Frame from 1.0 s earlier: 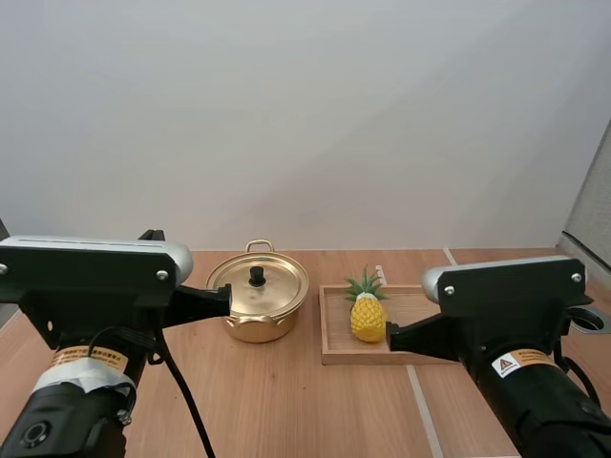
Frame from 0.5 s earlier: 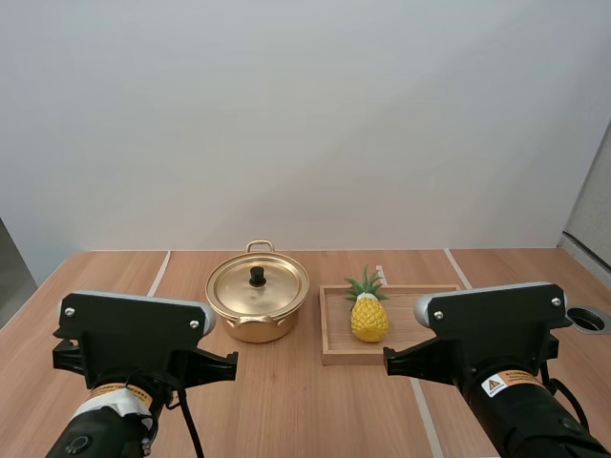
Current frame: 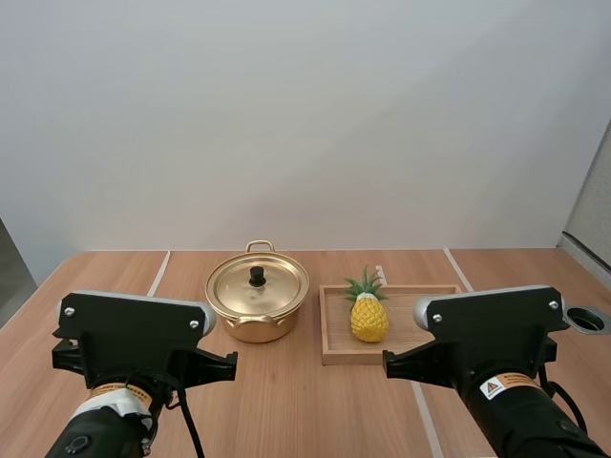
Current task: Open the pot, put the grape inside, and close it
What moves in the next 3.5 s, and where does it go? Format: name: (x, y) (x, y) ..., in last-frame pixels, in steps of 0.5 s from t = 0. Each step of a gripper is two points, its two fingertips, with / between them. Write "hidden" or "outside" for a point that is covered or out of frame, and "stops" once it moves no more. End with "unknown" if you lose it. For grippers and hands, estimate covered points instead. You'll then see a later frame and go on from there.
robot's left gripper: (173, 318)/(174, 318) (176, 328)/(177, 328) (176, 327)/(177, 327) (176, 327)/(177, 327) (189, 327)/(190, 327) stops
robot's right gripper: (439, 320)/(439, 320) (436, 337)/(436, 337) (435, 338)/(435, 338) (417, 340)/(417, 340) stops

